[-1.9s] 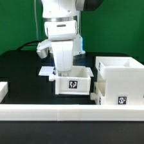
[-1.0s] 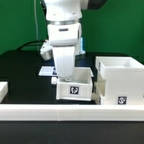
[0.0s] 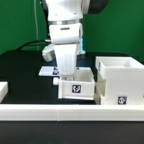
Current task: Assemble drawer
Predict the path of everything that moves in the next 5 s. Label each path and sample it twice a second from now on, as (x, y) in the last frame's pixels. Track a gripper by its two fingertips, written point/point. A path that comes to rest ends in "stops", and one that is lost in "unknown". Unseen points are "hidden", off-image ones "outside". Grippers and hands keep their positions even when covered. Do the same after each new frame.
small white drawer with knob: (76, 84) (80, 83) (82, 82) (82, 82) (83, 81) (83, 82) (85, 82) (86, 82) (86, 82) stops
gripper: (70, 81)/(70, 81) (74, 80)/(74, 80) (74, 79)/(74, 79) (75, 79)/(74, 79) (75, 79)/(75, 78) (75, 79)/(75, 79) (78, 79)/(78, 79) (77, 80)/(77, 79) (77, 80)/(77, 80) (78, 80)/(78, 80) (81, 80)/(81, 80)

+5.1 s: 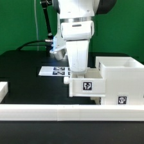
gripper: (81, 80)/(81, 80) (80, 80)/(80, 80) (80, 80)/(80, 79) (80, 80)/(80, 79) (79, 80)/(79, 79) (78, 80)/(78, 80) (77, 81)/(77, 80) (77, 80)/(77, 80) (78, 80)/(78, 80) (83, 80)/(83, 79) (80, 81)/(80, 80)

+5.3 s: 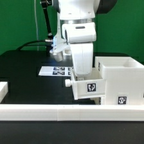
small white drawer with knob: (90, 83) (90, 83) (90, 83) (90, 83) (90, 83) (90, 83) (94, 83) (105, 82) (115, 82) stops
gripper: (80, 81)/(80, 81) (82, 84)/(80, 78) (79, 73)/(77, 66) (64, 67)/(63, 60) (64, 75)/(63, 68) (63, 84)/(62, 77) (74, 88)/(71, 80) (87, 87)/(83, 79) (95, 87)/(91, 79) (87, 87)/(84, 79) (66, 81)/(65, 76)

